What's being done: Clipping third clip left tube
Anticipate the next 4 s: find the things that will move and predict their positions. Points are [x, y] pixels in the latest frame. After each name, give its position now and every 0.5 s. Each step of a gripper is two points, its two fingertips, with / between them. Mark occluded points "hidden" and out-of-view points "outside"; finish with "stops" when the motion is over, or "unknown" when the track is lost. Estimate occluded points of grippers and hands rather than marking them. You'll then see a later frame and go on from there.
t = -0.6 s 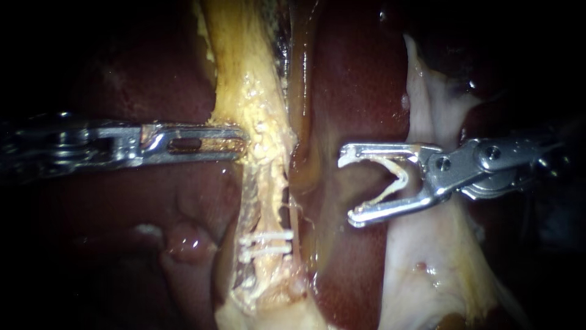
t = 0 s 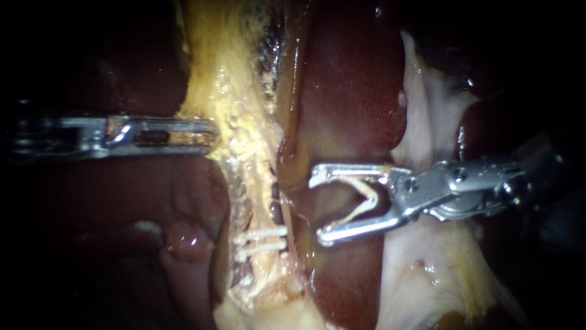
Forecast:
white surgical clip: [349, 199] [318, 200] [288, 200] [262, 208] [253, 224] [238, 235] [219, 216] [210, 183] [210, 181]
yellowish gallbladder tissue with duct: [240, 128] [228, 128] [217, 127] [211, 126] [210, 126] stops
left gripper: [218, 135]/[217, 141] [195, 130]/[193, 137] [172, 126]/[170, 132] [160, 123]/[157, 129] stops
right gripper: [312, 173]/[320, 238] [284, 178]/[291, 233] [256, 182]/[263, 228] [237, 192]/[238, 236] [225, 208]/[229, 252] [211, 222]/[218, 263] [189, 210]/[201, 238] [183, 179]/[191, 197] [185, 181]/[188, 189]

